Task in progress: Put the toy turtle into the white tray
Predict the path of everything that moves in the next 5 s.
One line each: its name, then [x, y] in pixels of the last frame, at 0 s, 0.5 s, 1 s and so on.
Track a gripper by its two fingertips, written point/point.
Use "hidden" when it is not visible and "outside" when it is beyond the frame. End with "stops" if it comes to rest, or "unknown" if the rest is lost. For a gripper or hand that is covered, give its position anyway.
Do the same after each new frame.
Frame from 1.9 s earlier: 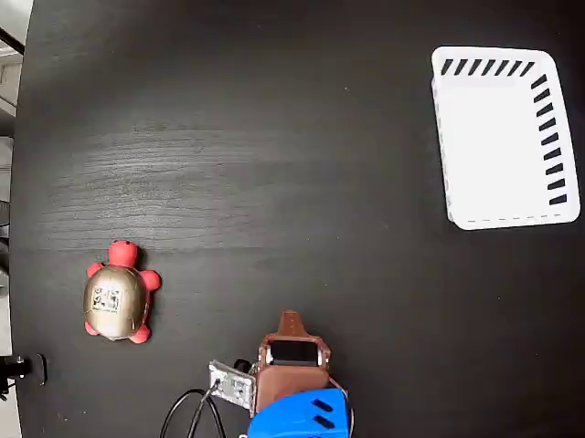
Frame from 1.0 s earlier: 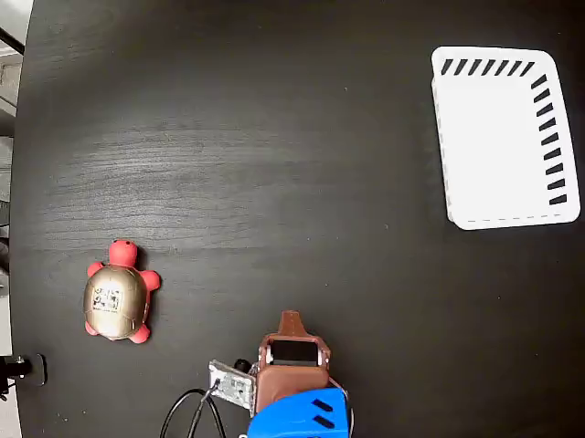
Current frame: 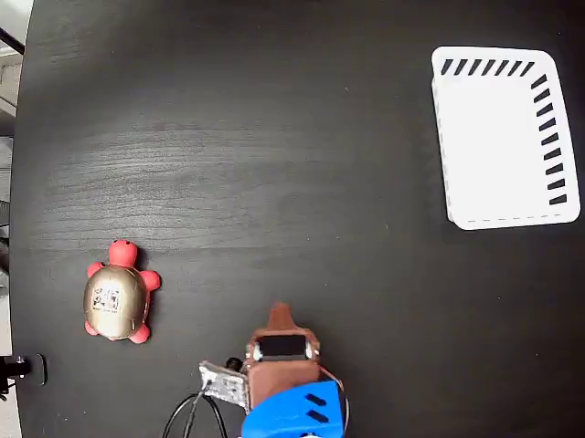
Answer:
red toy turtle with gold shell: [120, 295] [120, 295] [120, 295] [120, 295] [120, 295] [120, 295] [120, 295] [120, 295] [124, 297] [135, 292] [179, 247]
brown gripper on blue arm: [282, 309]/[281, 304] [239, 292]/[237, 287] [154, 334]/[161, 331] [124, 356]/[170, 364] [101, 331]/[164, 342] [95, 313]/[160, 322] [95, 306]/[159, 315] [94, 301]/[156, 310] [99, 302]/[150, 311] [112, 292]/[162, 309] [159, 238]/[201, 271]

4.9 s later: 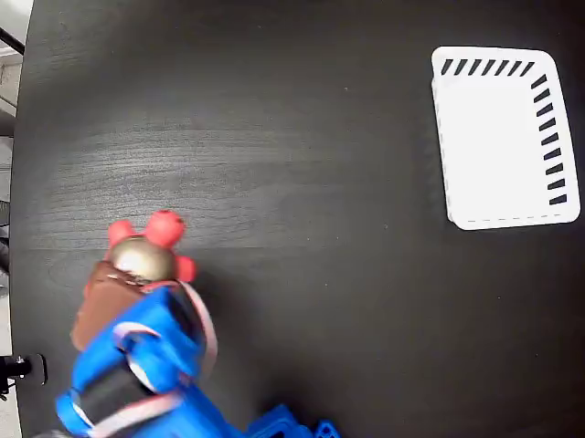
red toy turtle with gold shell: [140, 267] [286, 192] [421, 137] [505, 137] [500, 131] [488, 129] [486, 133] [484, 137] stops
brown gripper on blue arm: [118, 262]/[168, 290] [274, 172]/[292, 218] [419, 108]/[407, 162] [510, 110]/[483, 154] [517, 102]/[482, 151] [519, 99]/[468, 157] [432, 126]/[401, 157] [346, 153]/[334, 158] [287, 221]/[286, 214] [285, 282]/[284, 276] [290, 310]/[290, 305]

